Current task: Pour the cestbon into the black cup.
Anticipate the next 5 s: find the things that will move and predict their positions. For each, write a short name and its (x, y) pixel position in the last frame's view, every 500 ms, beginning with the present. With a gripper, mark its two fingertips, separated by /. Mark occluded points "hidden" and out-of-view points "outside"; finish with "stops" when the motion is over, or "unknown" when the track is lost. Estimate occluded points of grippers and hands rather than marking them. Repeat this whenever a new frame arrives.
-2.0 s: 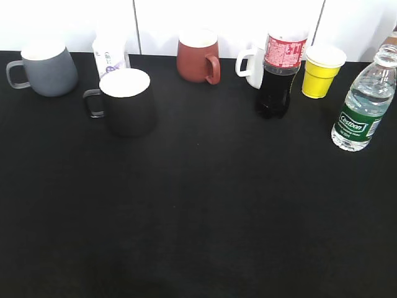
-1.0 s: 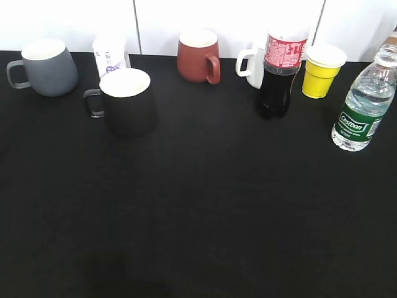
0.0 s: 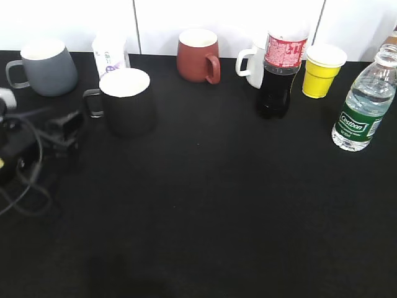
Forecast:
black mug with white interior: (125, 102) (125, 102) (127, 98) (129, 108) (138, 100) (148, 81) (150, 81) (150, 81) (150, 81) (168, 86) (258, 111)
Cestbon water bottle with green label: (365, 102) (365, 102) (365, 102) (365, 102) (365, 102) (365, 102) (365, 102) (365, 102) (365, 102) (364, 93) (356, 48)
robot's left gripper: (52, 114)/(77, 117) (68, 107)/(92, 110) (83, 88)/(103, 90) (109, 89)/(111, 89) (111, 98)/(113, 99) (123, 45)/(125, 46) (126, 45)/(128, 47) (126, 45)/(128, 47) (125, 45)/(127, 47) (126, 46)/(128, 47) (228, 64)/(230, 66)
robot's right gripper: outside outside outside outside outside outside outside (369, 133)/outside (344, 131)/(380, 129) (337, 112)/(362, 110) (340, 53)/(369, 31)

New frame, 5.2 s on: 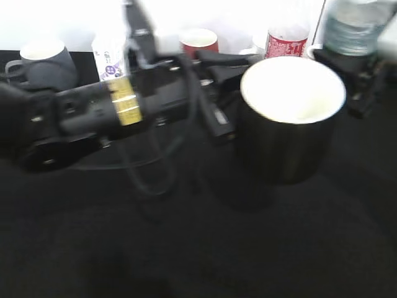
black mug with white interior: (287, 119) (288, 106) (288, 107) (287, 109) (287, 110) (285, 109) (208, 86) (146, 70) (138, 81) (141, 91) (144, 96)
Cestbon water bottle with green label: (354, 34) (349, 20) (352, 17) (355, 14) (358, 10) (361, 6) (371, 14) (378, 20) (376, 23) (375, 24) (370, 37)
robot's left gripper: (261, 64)/(263, 66) (260, 58)/(262, 60) (259, 58)/(261, 60) (259, 60)/(261, 62) (258, 62)/(261, 64) (258, 62)/(260, 64) (175, 49)/(176, 50) (121, 45)/(123, 46) (105, 64)/(107, 65) (117, 75)/(119, 75) (105, 91)/(116, 94)
robot's right gripper: (317, 47)/(344, 14) (324, 35)/outside (333, 27)/outside (339, 11)/outside (342, 8)/outside (337, 5)/outside (366, 0)/(396, 1) (363, 7)/(394, 7) (358, 11)/(389, 10) stops

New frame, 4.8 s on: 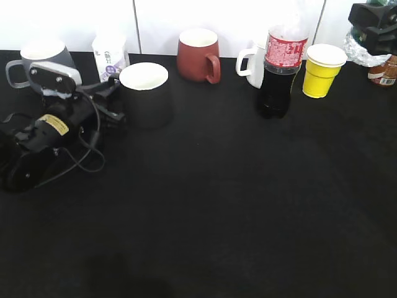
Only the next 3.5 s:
Cestbon water bottle with green label: (375, 24) (359, 64) (348, 89) stops
robot's left gripper: (111, 88)/(120, 90) (70, 76)/(83, 79) (66, 39)/(81, 45) (68, 83)/(81, 87) outside outside stops
robot's right gripper: (358, 11)/(389, 10) (331, 65)/(359, 62) (323, 98)/(350, 96) (342, 135)/(379, 135) outside outside stops

